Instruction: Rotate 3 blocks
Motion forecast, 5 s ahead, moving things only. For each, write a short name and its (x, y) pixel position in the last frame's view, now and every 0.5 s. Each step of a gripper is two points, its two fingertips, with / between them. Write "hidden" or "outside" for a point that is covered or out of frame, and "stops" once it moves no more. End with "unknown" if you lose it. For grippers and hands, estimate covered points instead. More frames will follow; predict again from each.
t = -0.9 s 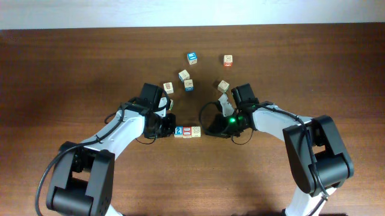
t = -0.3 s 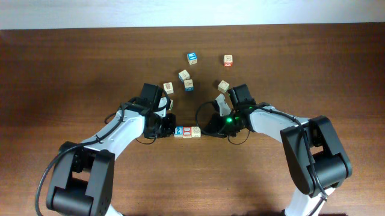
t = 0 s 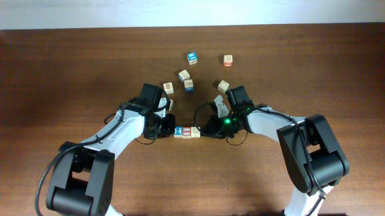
red-faced wooden block: (186, 132) (186, 132) hidden hidden hidden hidden hidden (177, 128) stops
cream block with blue H: (196, 132) (196, 132) hidden hidden hidden hidden hidden (176, 126) stops
robot's left gripper: (172, 131)/(172, 131) (172, 131)/(172, 131) (172, 131)/(172, 131) (166, 130)/(166, 130) (170, 133)/(170, 133) (146, 130)/(146, 130) (124, 92)/(126, 91) (85, 105)/(122, 96) (85, 105)/(121, 96) (85, 105)/(121, 96) (67, 108)/(110, 110)
robot's right gripper: (201, 133)/(201, 133) (201, 132)/(201, 132) (200, 130)/(200, 130) (192, 130)/(192, 130) (175, 130)/(176, 130) (177, 122)/(177, 122) (206, 92)/(224, 89) (274, 123)/(315, 115) (270, 127)/(304, 119) (258, 137)/(288, 129) (258, 137)/(288, 129)

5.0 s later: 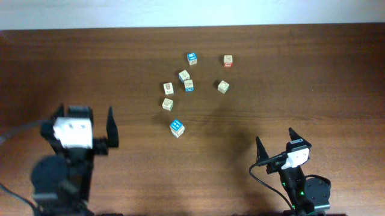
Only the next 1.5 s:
robot's left gripper: (67, 108)/(110, 110) (95, 135)/(128, 137) stops

